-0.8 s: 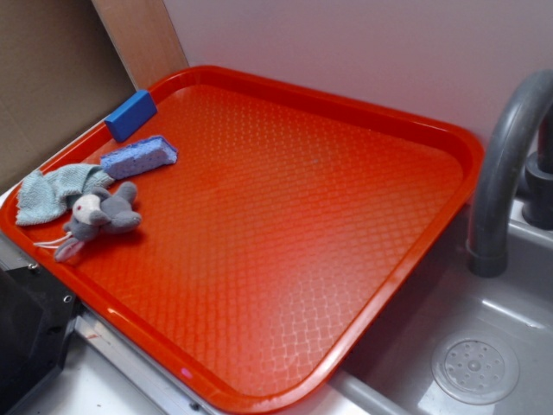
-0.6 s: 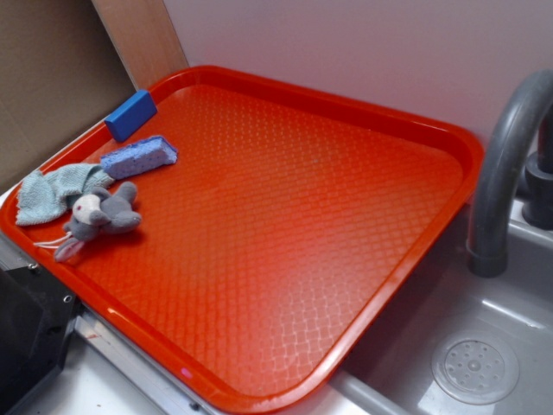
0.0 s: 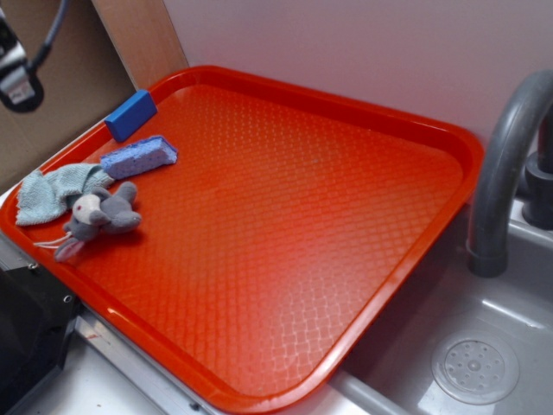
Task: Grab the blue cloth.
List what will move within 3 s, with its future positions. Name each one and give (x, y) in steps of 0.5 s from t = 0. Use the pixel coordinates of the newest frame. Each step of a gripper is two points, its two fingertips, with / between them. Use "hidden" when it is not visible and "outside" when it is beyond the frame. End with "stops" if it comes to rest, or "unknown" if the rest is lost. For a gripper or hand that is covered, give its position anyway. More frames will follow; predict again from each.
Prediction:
light blue cloth: (59, 192) (59, 192) (59, 191) (60, 191) (60, 190) (50, 144) (40, 98)
gray plush bunny: (102, 216) (103, 216) (107, 217) (111, 219) (116, 220) stops
robot's right gripper: (17, 54)/(37, 86) (32, 118)/(46, 156) (54, 156)/(62, 191) (84, 183)/(93, 213) (87, 188)/(95, 206) (86, 190)/(90, 199) (57, 129)/(64, 137)

